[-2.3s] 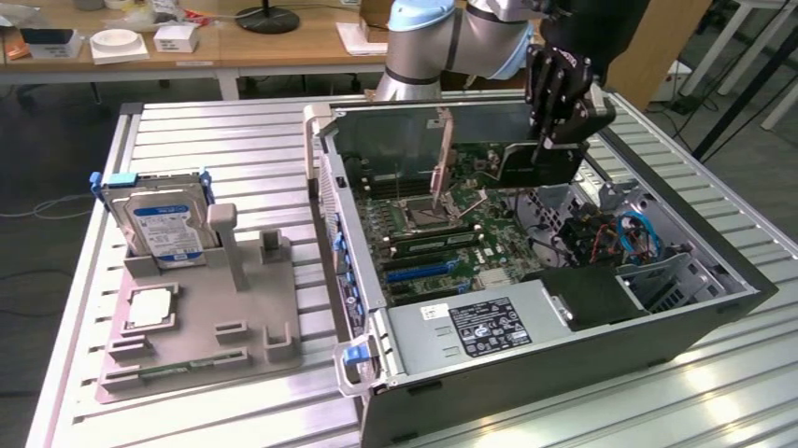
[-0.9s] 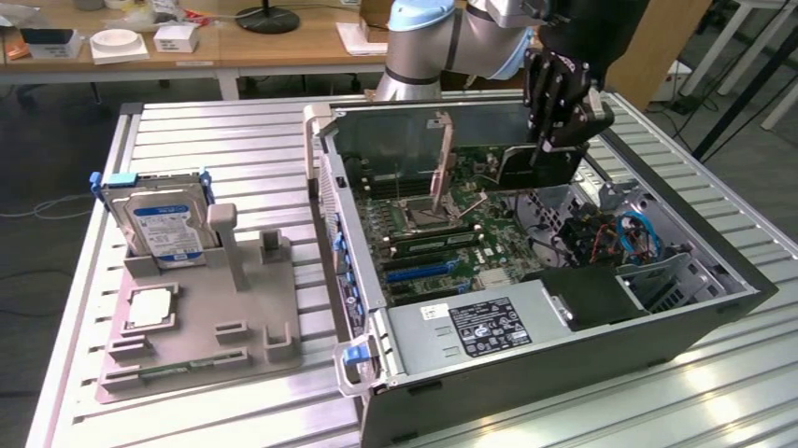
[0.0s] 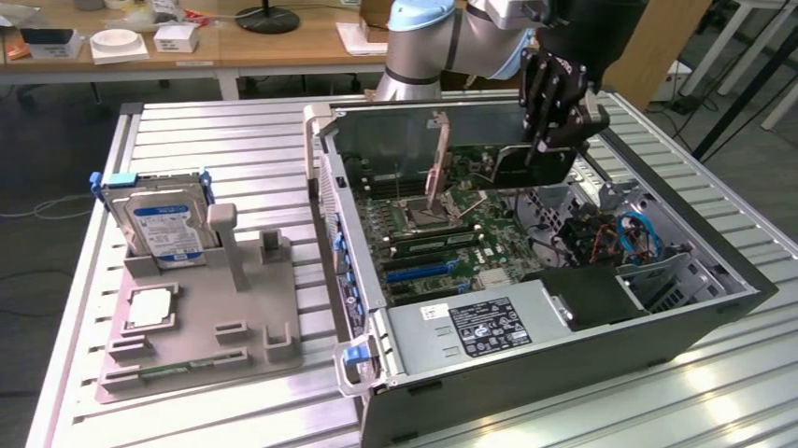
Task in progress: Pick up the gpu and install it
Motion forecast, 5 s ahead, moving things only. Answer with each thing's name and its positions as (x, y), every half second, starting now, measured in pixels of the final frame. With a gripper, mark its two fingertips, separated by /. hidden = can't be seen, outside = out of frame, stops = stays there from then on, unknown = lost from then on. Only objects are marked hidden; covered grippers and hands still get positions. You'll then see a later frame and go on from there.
graphics card: (506, 168) (505, 167) (504, 169) (501, 173) (498, 176) (495, 178) (492, 181) (488, 185) (483, 192) (478, 198) (473, 203)
gripper: (528, 154)/(534, 164) (526, 153)/(532, 163) (525, 155)/(531, 165) (523, 159)/(529, 169) (521, 162)/(527, 172) (520, 163)/(526, 173) (515, 166)/(521, 176) (511, 172)/(516, 182) (505, 178)/(511, 188) (500, 184)/(505, 195) (495, 190)/(500, 200)

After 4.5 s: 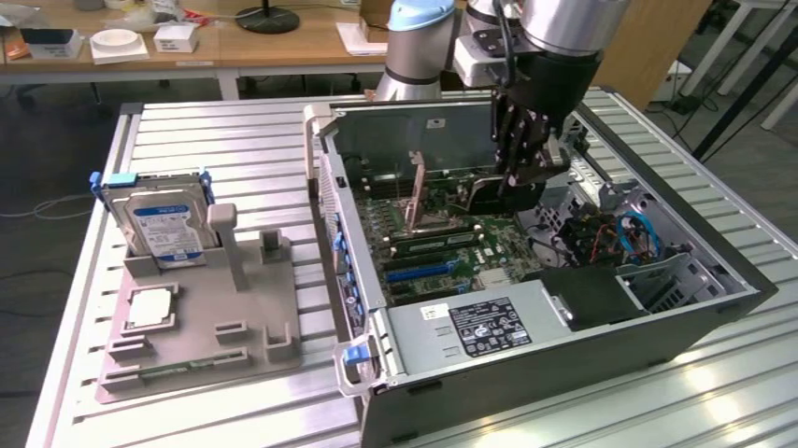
graphics card: (478, 198) (473, 203) (468, 208) (460, 213) (454, 217) (451, 220) (448, 224) (444, 227) (441, 231) (437, 234) (434, 237)
gripper: (500, 184)/(505, 195) (495, 190)/(500, 200) (488, 195)/(493, 205) (480, 200)/(485, 210) (475, 203)/(480, 214) (472, 207)/(477, 217) (469, 210)/(473, 221) (465, 214)/(469, 225) (461, 218)/(465, 229) (456, 222)/(461, 232) (453, 224)/(458, 234)

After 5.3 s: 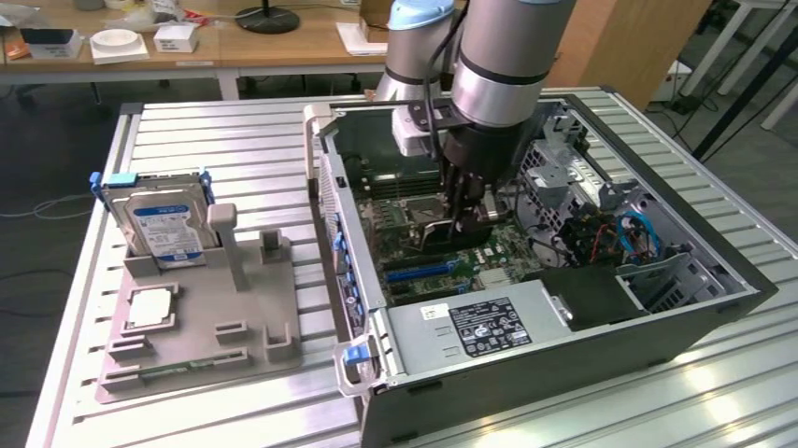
graphics card: (431, 239) (430, 241) (428, 243) (426, 245) (424, 248) (422, 251) stops
gripper: (451, 225)/(456, 236) (450, 227)/(454, 238) (448, 230)/(453, 240) (447, 233)/(451, 243) (445, 235)/(449, 246) (443, 238)/(447, 249) stops

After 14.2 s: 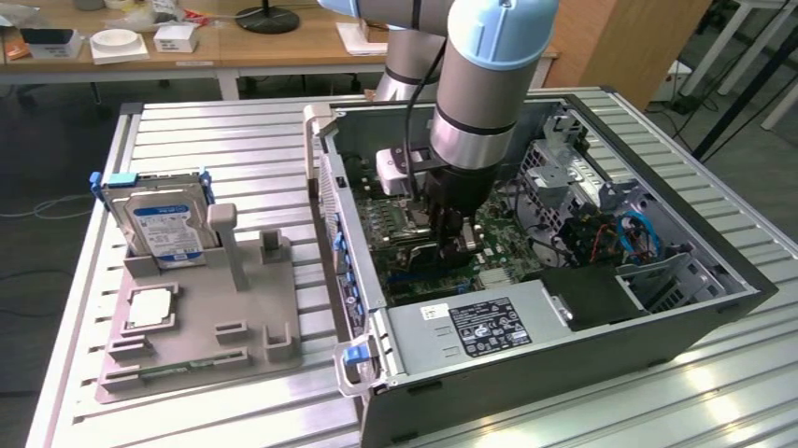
gripper: (436, 249)/(440, 260) (435, 247)/(441, 261) (435, 246)/(441, 262) (433, 241)/(444, 266) (432, 236)/(446, 269) (432, 235)/(446, 268) (433, 230)/(446, 264) (434, 225)/(448, 259) stops

